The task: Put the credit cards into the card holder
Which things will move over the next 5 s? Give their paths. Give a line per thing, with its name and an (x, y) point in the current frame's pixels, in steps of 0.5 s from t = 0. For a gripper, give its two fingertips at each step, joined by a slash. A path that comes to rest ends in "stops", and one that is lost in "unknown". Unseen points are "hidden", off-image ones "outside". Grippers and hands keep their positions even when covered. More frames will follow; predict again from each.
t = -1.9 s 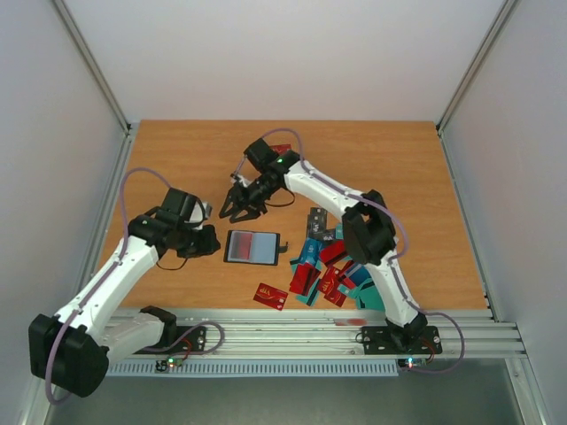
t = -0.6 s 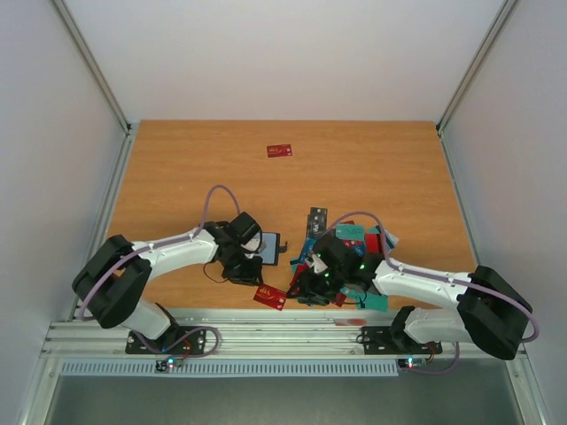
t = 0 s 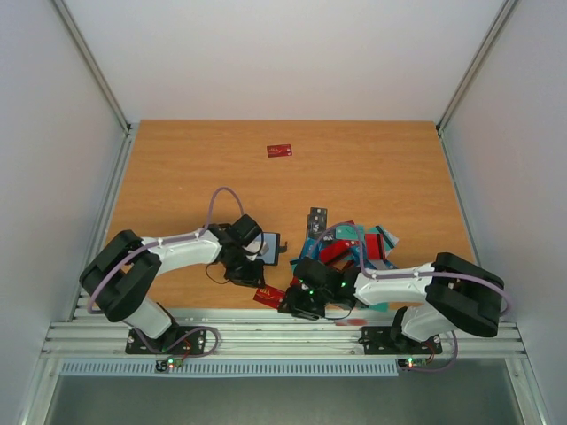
red credit card: (270, 297) (271, 297) (273, 298) (275, 298) (277, 288) (275, 252) (279, 224) (274, 203) (269, 197) (264, 198) (256, 199)
robot's left gripper: (258, 286)/(264, 287) (260, 290)/(266, 291) (261, 294)/(267, 295) (262, 296)/(267, 297) (259, 278)/(268, 280) (243, 231)/(256, 234) (245, 222)/(258, 214) (256, 213)/(262, 198) (265, 201)/(269, 185) (267, 198)/(269, 191) (267, 203)/(267, 203)
robot's right gripper: (279, 315)/(291, 313) (273, 316)/(284, 315) (272, 316)/(280, 316) (273, 313)/(277, 313) (277, 304)/(277, 304) (276, 269)/(276, 269) (288, 237)/(288, 237) (283, 211)/(283, 211) (278, 204)/(278, 204) (275, 201)/(275, 201) (275, 216)/(277, 192)

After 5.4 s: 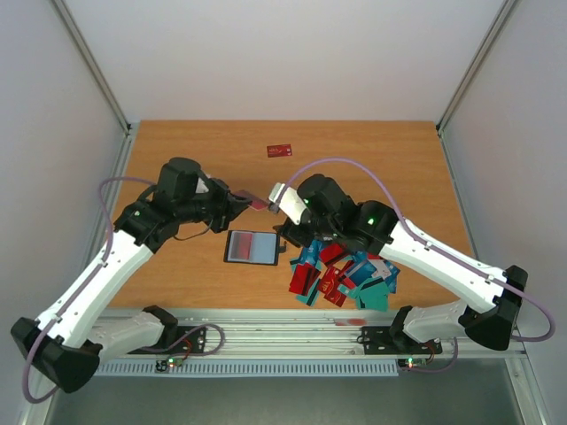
red credit card: (250, 200) (246, 217) (243, 234) (245, 240) (247, 242) stops
robot's left gripper: (250, 201)/(250, 201) (242, 217)/(242, 217) (244, 237)/(244, 237) (245, 242)/(245, 242) (247, 245)/(247, 245) stops
robot's right gripper: (277, 232)/(282, 206) (277, 247)/(287, 230) (268, 247)/(278, 239) (263, 254)/(273, 249) (271, 248)/(280, 245) (276, 242)/(285, 240) (275, 239)/(284, 237) (274, 238)/(282, 237) (271, 236)/(279, 235) (270, 237)/(278, 237) (270, 242)/(278, 242)

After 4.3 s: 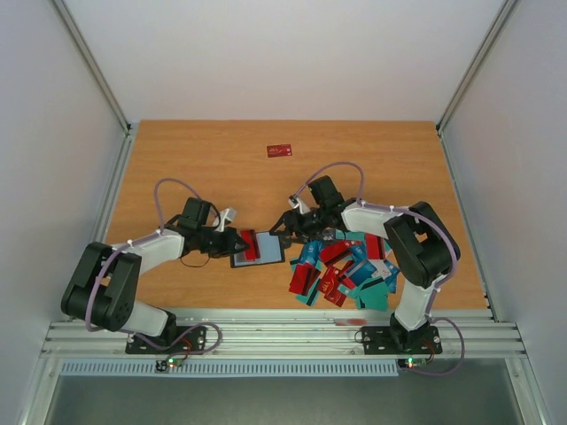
red credit card: (249, 244) (249, 244) (250, 244) (250, 245) (250, 246) (251, 247) (252, 247) (253, 247) (251, 248) (243, 249) (237, 249)
black card holder: (257, 249) (257, 249) (257, 249) (256, 249) (256, 250) (256, 250) (256, 250) (256, 250) (252, 250) (243, 250) (236, 250)
robot's left gripper: (249, 247)/(249, 247) (248, 246)/(248, 246) (250, 246)/(250, 246) (250, 248)/(250, 248) (250, 249)/(250, 249) (252, 250)/(252, 250) (254, 249)/(254, 249) (257, 249)/(257, 249) (254, 251)/(260, 247) (243, 250)/(260, 242) (235, 252)/(260, 243)

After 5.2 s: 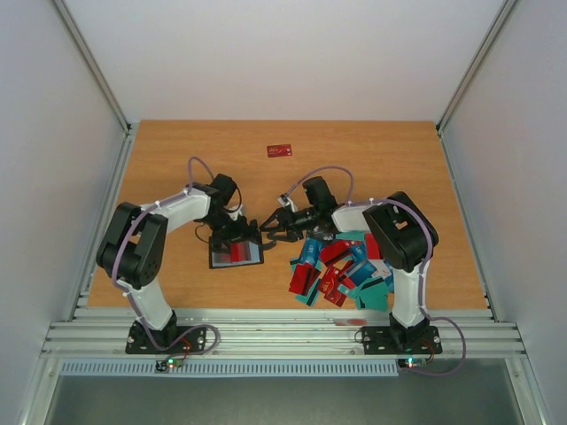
red credit card: (237, 249) (238, 249) (240, 249) (246, 249) (248, 249) (251, 248) stops
robot's left gripper: (235, 252)/(262, 245) (236, 252)/(261, 248) (238, 252)/(259, 250) (242, 253)/(267, 251) (242, 253)/(271, 253) (246, 254)/(276, 255) (235, 233)/(268, 235) (203, 239)/(234, 237) (197, 247)/(220, 238) (197, 253)/(214, 242) (208, 253)/(221, 243)
robot's right gripper: (261, 234)/(266, 235) (262, 237)/(267, 238) (266, 246)/(269, 246) (268, 247)/(269, 247) (270, 249)/(270, 249) (270, 249)/(270, 249) (271, 251)/(271, 251) (269, 241)/(269, 241) (269, 228)/(269, 228) (264, 230)/(264, 230) (258, 240)/(258, 240)

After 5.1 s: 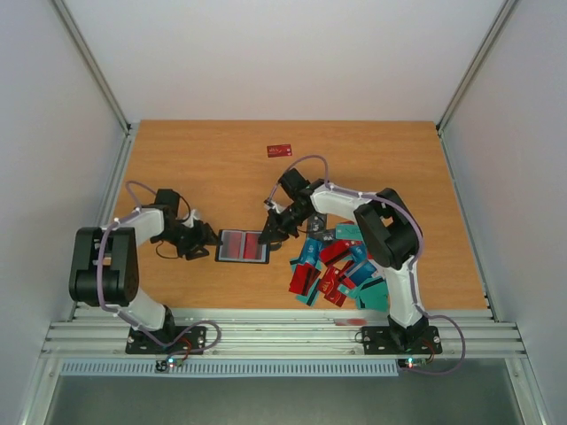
black card holder: (243, 246) (243, 246) (243, 246) (243, 246) (246, 245) (248, 245) (251, 245) (255, 245) stops
robot's left gripper: (210, 252)/(222, 243) (217, 249)/(229, 242) (221, 246)/(232, 240) (211, 246)/(230, 241) (222, 247)/(238, 242) (226, 242)/(242, 238) (240, 237)/(255, 234) (256, 241)/(269, 238) (263, 240)/(268, 238) (266, 242)/(266, 242) (257, 234)/(259, 234)
robot's right gripper: (259, 243)/(259, 243) (265, 252)/(265, 252) (265, 252)/(265, 252) (265, 252)/(265, 252) (265, 252)/(265, 252) (265, 252)/(265, 252) (265, 252)/(265, 252) (265, 250)/(265, 250) (269, 232)/(269, 232) (264, 236)/(264, 236) (265, 240)/(265, 240)

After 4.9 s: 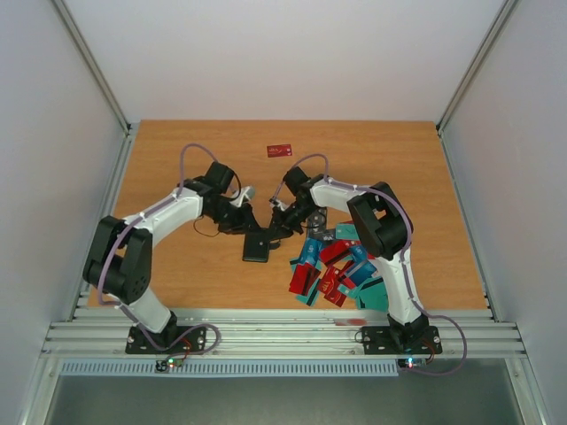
robot's left gripper: (258, 232)/(260, 231) (252, 247)/(254, 247) stops
robot's right gripper: (265, 240)/(265, 240) (273, 229)/(273, 229) (286, 244)/(288, 244) (277, 244)/(279, 244) (270, 244)/(272, 244) (266, 245)/(267, 245) (264, 244)/(265, 245) stops

